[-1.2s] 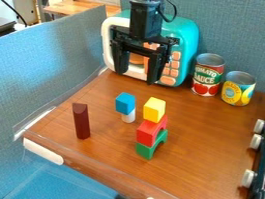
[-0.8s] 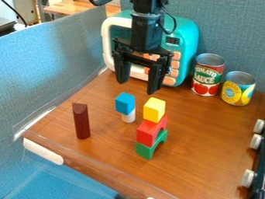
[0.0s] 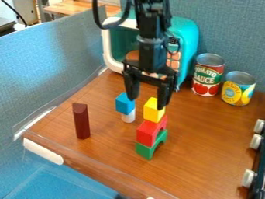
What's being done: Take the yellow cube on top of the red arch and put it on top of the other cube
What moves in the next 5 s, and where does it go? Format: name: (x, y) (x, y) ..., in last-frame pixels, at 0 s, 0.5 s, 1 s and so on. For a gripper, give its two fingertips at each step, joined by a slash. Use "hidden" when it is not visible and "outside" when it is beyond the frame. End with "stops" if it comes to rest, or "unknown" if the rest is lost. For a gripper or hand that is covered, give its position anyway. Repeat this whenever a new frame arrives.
yellow cube: (154, 110) (153, 109) (143, 94) (128, 78) (114, 84) (123, 92) (125, 88) (124, 88) (123, 91) stops
black robot gripper: (132, 99)/(161, 109) (139, 108)/(163, 116) (132, 91)/(153, 98) (119, 75)/(139, 81) (104, 83)/(123, 87) (113, 91)/(131, 96) (115, 86)/(133, 91) (114, 87)/(131, 92) (111, 89)/(133, 94) (114, 71)/(142, 80) (119, 65)/(148, 75)

